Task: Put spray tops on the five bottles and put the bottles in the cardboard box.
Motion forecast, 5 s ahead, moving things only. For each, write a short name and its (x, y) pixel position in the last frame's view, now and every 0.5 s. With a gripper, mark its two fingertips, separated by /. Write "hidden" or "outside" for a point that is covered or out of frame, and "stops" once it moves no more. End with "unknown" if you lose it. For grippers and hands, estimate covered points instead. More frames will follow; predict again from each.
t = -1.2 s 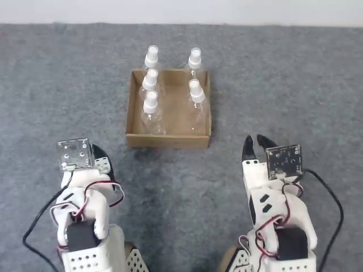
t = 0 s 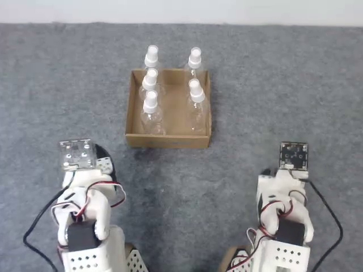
left gripper: (89, 145)/(94, 143) (115, 155)/(121, 154) (119, 169)/(124, 169) stops
right gripper: (267, 169)/(276, 169) (264, 188)/(273, 188) stops

